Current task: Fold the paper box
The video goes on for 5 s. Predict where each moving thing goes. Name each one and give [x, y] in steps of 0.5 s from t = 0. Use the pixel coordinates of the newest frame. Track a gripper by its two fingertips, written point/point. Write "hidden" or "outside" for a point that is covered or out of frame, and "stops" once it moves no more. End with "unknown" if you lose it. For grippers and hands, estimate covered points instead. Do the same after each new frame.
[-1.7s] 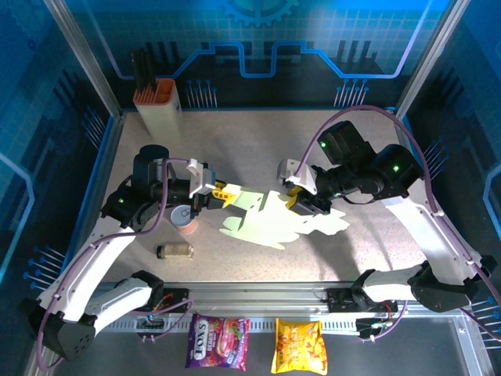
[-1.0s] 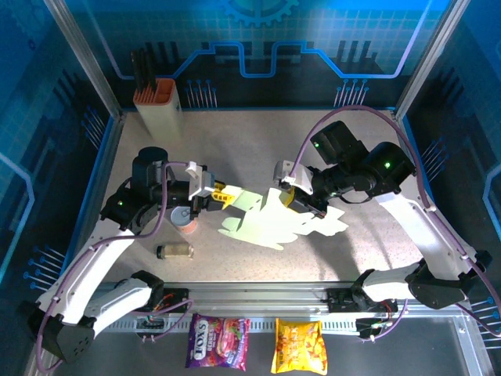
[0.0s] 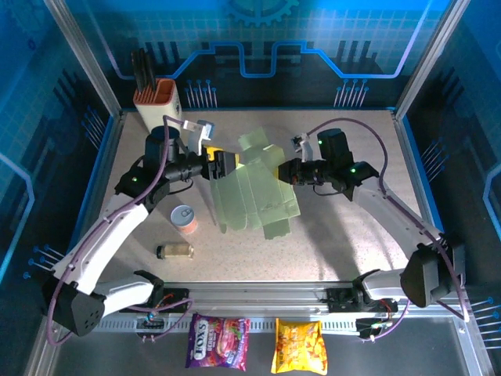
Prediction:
light green paper box: [254, 189] [259, 201] [265, 213] [264, 215] [263, 218] [264, 221] [278, 227] [280, 229] [277, 230] [268, 227] [260, 224]
robot's left gripper: [223, 152]/[238, 157] [232, 184]/[244, 183] [235, 213]/[242, 211] [236, 225]/[243, 223] [238, 225]/[244, 223] [232, 203]/[243, 202] [231, 186]/[243, 190] [237, 183]/[251, 192] [245, 188]/[254, 195] [249, 193]/[251, 195] [248, 192]/[253, 195]
robot's right gripper: [275, 174]/[275, 174] [279, 188]/[280, 189] [287, 195]/[287, 195] [283, 197]/[284, 197] [274, 198]/[275, 198] [276, 197]/[276, 196] [287, 202]/[287, 201] [286, 203]/[286, 203] [285, 204]/[285, 203] [278, 201]/[279, 201] [273, 201]/[274, 200]

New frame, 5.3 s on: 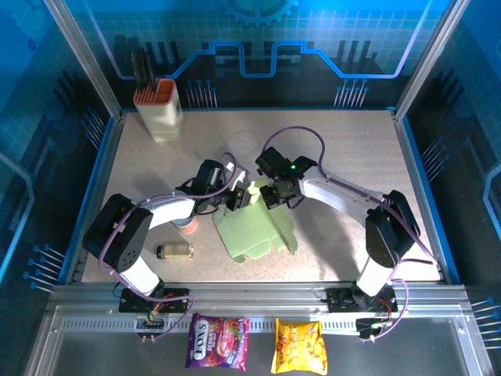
robot's left gripper: [247, 194]/[252, 197] [249, 198]/[250, 199] [250, 197]/[251, 198] [249, 198]/[251, 199] [249, 198]/[251, 199] [249, 199]/[251, 200] [249, 199]/[251, 201] [249, 200]/[254, 204] [251, 207]/[258, 212] [257, 206]/[262, 209] [256, 206]/[259, 208]
robot's right gripper: [272, 200]/[273, 199] [275, 200]/[275, 200] [274, 203]/[278, 200] [269, 200]/[277, 195] [274, 188]/[282, 185] [270, 196]/[278, 194] [268, 201]/[276, 199] [267, 201]/[273, 200] stops

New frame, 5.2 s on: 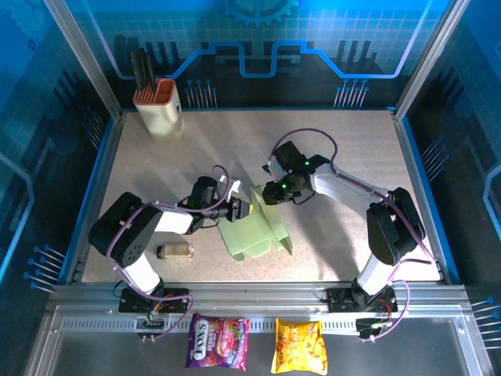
light green paper box: [254, 223] [254, 223] [254, 223] [254, 223] [252, 221] [252, 220] [252, 219] [251, 220] [254, 224] [259, 229] [264, 234]
robot's left gripper: [250, 205]/[253, 207] [244, 195]/[250, 199] [248, 197]/[255, 203] [251, 196]/[257, 203] [253, 196]/[257, 201] [252, 194]/[257, 200] [251, 188]/[259, 196] [251, 187]/[259, 196] [249, 198]/[258, 209] [248, 202]/[255, 211] [252, 207]/[260, 218]

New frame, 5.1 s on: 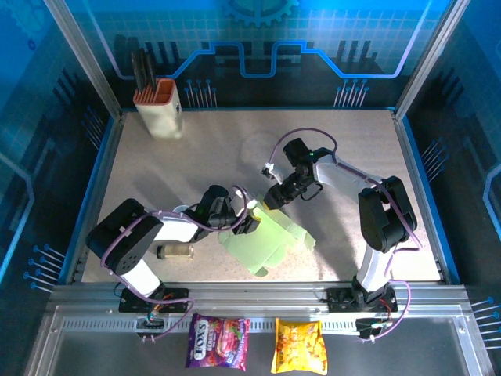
robot's left gripper: [252, 208]/[260, 220] [250, 211]/[258, 222] [249, 210]/[259, 224] [246, 215]/[256, 228] [250, 218]/[259, 230] [255, 215]/[263, 225] [260, 214]/[264, 219] [262, 212]/[266, 216] [254, 210]/[259, 216] [245, 203]/[254, 211] [247, 199]/[254, 207]

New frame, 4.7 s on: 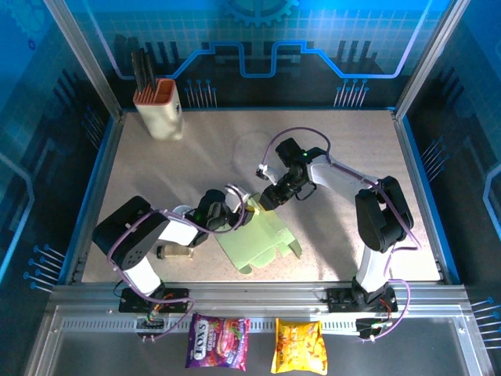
robot's left gripper: [244, 200]/[253, 208] [253, 199]/[258, 206] [254, 200]/[257, 203] [257, 200]/[258, 201] [251, 199]/[261, 207] [246, 202]/[257, 214] [236, 201]/[249, 214] [227, 197]/[241, 209] [225, 199]/[240, 211] [223, 202]/[238, 214] [223, 202]/[237, 214]
robot's right gripper: [262, 208]/[267, 204] [261, 208]/[267, 204] [260, 208]/[266, 204] [259, 208]/[266, 205] [257, 210]/[266, 205] [257, 207]/[268, 202] [250, 198]/[264, 192] [243, 204]/[259, 196] [247, 207]/[259, 201] [249, 205]/[258, 199] [252, 207]/[260, 200]

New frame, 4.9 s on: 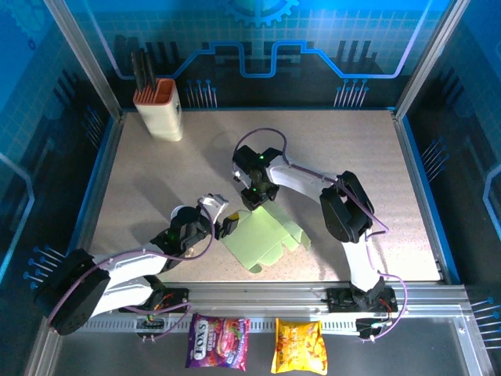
light green paper box: [263, 234] [263, 234] [263, 234] [272, 232] [263, 211] [263, 208] stops
robot's left gripper: [223, 202]/[237, 214] [222, 202]/[237, 214] [222, 202]/[237, 214] [217, 198]/[232, 206] [187, 188]/[203, 184] [188, 196]/[201, 189] [197, 189]/[209, 183] [222, 188]/[233, 184] [236, 187]/[244, 184] stops
robot's right gripper: [252, 207]/[261, 200] [251, 210]/[262, 201] [252, 209]/[260, 202] [254, 211]/[259, 202] [241, 194]/[242, 184] [242, 199]/[242, 189] [238, 197]/[240, 180] [271, 176]/[283, 169] [278, 178]/[290, 174] [280, 177]/[293, 175] [281, 178]/[293, 177]

